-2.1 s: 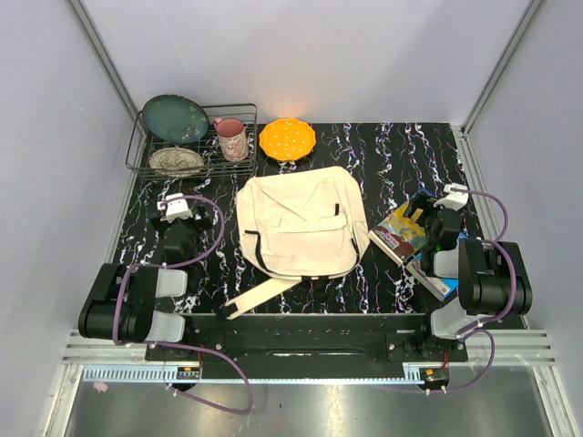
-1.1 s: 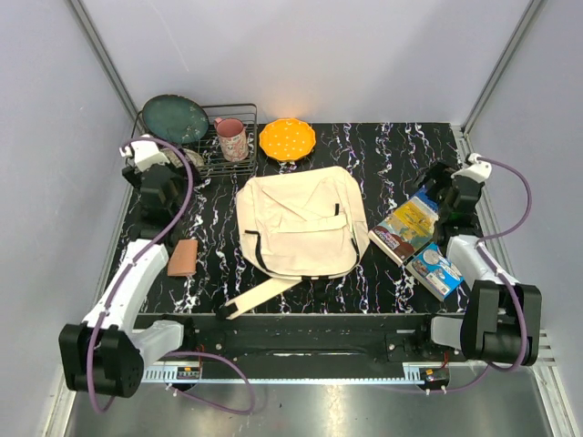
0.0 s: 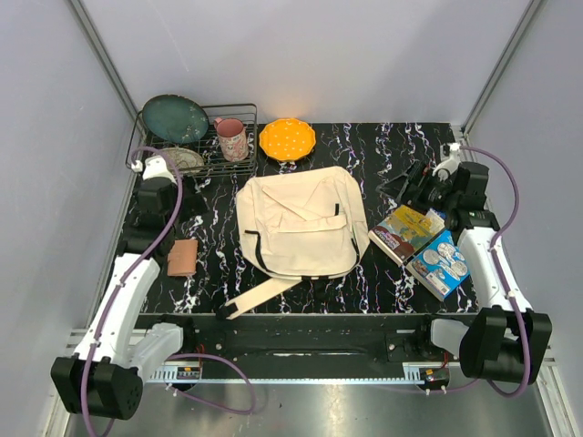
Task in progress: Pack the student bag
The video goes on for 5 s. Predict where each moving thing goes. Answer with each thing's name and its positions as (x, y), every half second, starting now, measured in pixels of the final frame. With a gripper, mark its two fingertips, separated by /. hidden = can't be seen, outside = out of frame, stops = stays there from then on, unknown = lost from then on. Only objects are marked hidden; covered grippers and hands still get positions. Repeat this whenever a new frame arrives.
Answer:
robot's left gripper: (168, 207)/(200, 197) (210, 215)/(240, 216) (222, 218)/(251, 222) (228, 229)/(256, 232) (238, 230)/(265, 233) (247, 230)/(273, 235) (254, 228)/(280, 234) (259, 227)/(285, 235) (271, 226)/(297, 235) (291, 231)/(315, 243) (314, 232)/(339, 245)
robot's right gripper: (379, 189)/(396, 197) (347, 221)/(364, 230) (341, 224)/(355, 231) (344, 228)/(358, 235) (345, 239)/(357, 243) (353, 244)/(353, 244) (348, 244)/(360, 247) (354, 243)/(354, 243) (346, 239)/(346, 239) (335, 236)/(351, 243) (355, 214)/(373, 222)

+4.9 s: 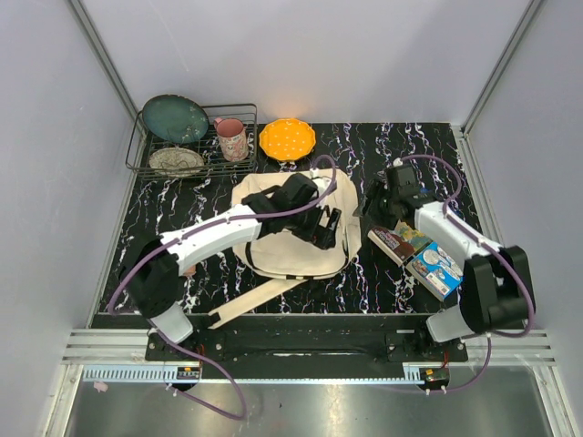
robot's left gripper: (310, 232)/(334, 245) (329, 243)/(351, 255) (338, 240)/(355, 248) (336, 238)/(349, 243) (343, 244)/(350, 246) (347, 246)/(347, 246) (343, 249)/(343, 249) (345, 247)/(345, 247) (338, 250)/(338, 250) (339, 233)/(339, 233) (336, 230)/(336, 230)
robot's right gripper: (355, 215)/(373, 223) (348, 219)/(363, 227) (345, 219)/(358, 225) (345, 221)/(357, 227) (344, 221)/(356, 227) (343, 223)/(356, 229) (340, 223)/(356, 229) (346, 225)/(346, 225) (349, 214)/(369, 220) (341, 216)/(358, 226) (338, 216)/(340, 218)

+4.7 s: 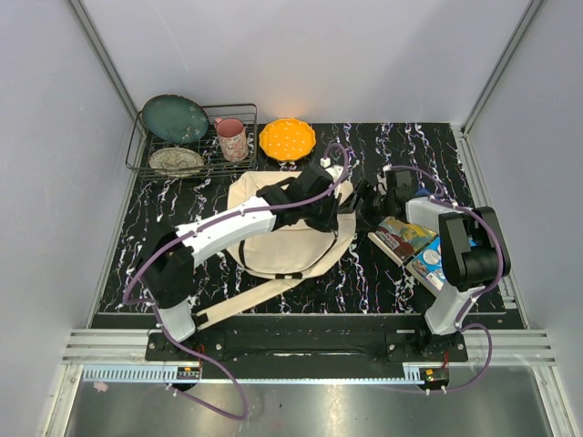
cream backpack: (291, 227) (295, 222) (300, 218) (304, 216) stops
robot's left gripper: (336, 228)/(336, 228) (329, 239)/(329, 239) (319, 273)/(319, 273) (294, 272)/(294, 272) (312, 253)/(312, 253) (313, 252)/(313, 252) (312, 251)/(312, 251) (302, 253)/(302, 253) (298, 247)/(322, 259) (253, 257)/(281, 257) (267, 254)/(291, 249)
robot's right gripper: (335, 212)/(349, 225) (340, 216)/(340, 216) (348, 210)/(348, 210) (361, 189)/(369, 202) (364, 199)/(379, 215) (343, 239)/(358, 257) (344, 240)/(344, 240) (336, 229)/(353, 244) (341, 231)/(354, 250) (317, 259)/(334, 268) (305, 261)/(322, 267)

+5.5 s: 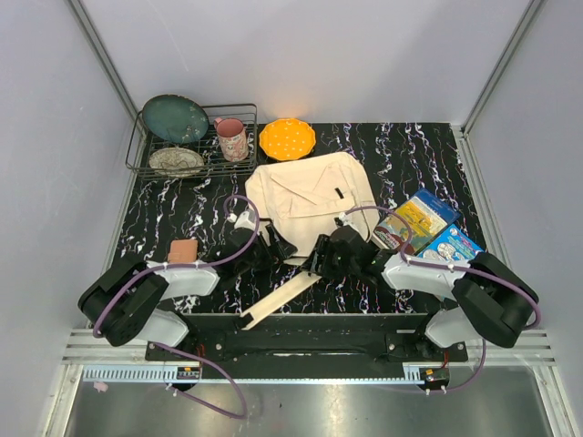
cream backpack: (310, 212) (310, 211) (310, 211) (311, 210) (311, 210) (311, 210) (311, 210) (311, 210) (309, 212) (303, 218) (300, 221)
robot's left gripper: (276, 257)/(296, 248) (277, 257)/(295, 249) (277, 257)/(295, 249) (276, 256)/(296, 248) (278, 248)/(297, 240) (280, 252)/(300, 243) (279, 253)/(301, 245) (291, 248)/(303, 242) (288, 245)/(289, 245) (263, 239)/(263, 239) (260, 237)/(260, 237)
robot's right gripper: (302, 267)/(318, 272) (306, 267)/(314, 269) (309, 265)/(311, 266) (310, 262)/(310, 262) (311, 263)/(311, 263) (311, 263)/(311, 263) (311, 263)/(311, 263) (311, 263)/(311, 263) (326, 264)/(326, 264) (344, 259)/(344, 259) (350, 240)/(350, 240)

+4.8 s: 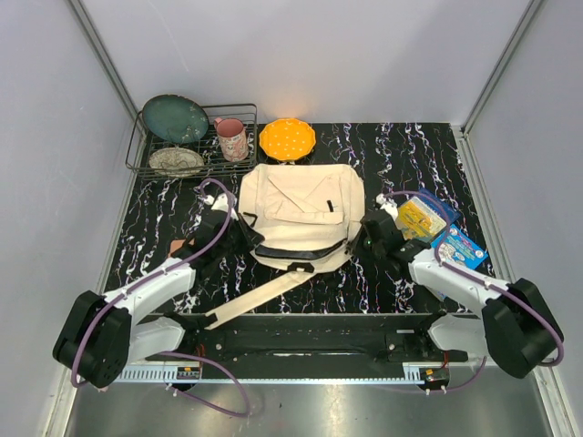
robot's left gripper: (260, 237)/(261, 237) (255, 238)/(275, 232) (282, 258)/(304, 253) (299, 256)/(317, 248) (294, 238)/(294, 237) (282, 244)/(282, 244) (276, 242)/(276, 242) (271, 243)/(296, 241) (302, 253)/(325, 273) (323, 261)/(340, 286) (318, 262)/(334, 286)
robot's right gripper: (351, 247)/(351, 247) (347, 252)/(347, 252) (339, 266)/(339, 266) (346, 262)/(346, 262) (353, 264)/(353, 264) (348, 246)/(348, 246) stops

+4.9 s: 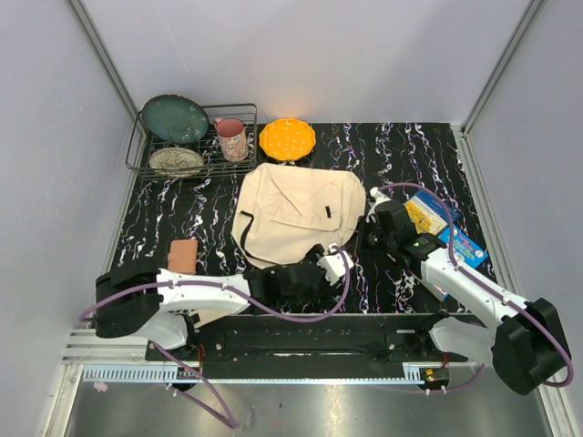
cream backpack: (297, 223) (297, 223) (297, 223) (297, 223) (297, 223) (297, 223) (297, 223) (297, 223) (297, 228) (294, 234) (292, 238)
robot's left gripper: (325, 264)/(341, 288) (317, 256)/(332, 278) (308, 249)/(329, 273) (308, 262)/(326, 286) (308, 264)/(327, 289) (310, 255)/(332, 280) (313, 258)/(332, 284) (332, 255)/(339, 264) (324, 263)/(324, 263) (319, 267)/(320, 267) (315, 287)/(315, 287)
robot's right gripper: (344, 249)/(344, 249) (345, 250)/(345, 250) (345, 253)/(345, 253) (345, 254)/(345, 254) (345, 254)/(345, 254) (345, 254)/(345, 254) (345, 254)/(345, 254) (345, 255)/(345, 255) (344, 252)/(344, 252) (345, 252)/(345, 252) (344, 235)/(355, 236)

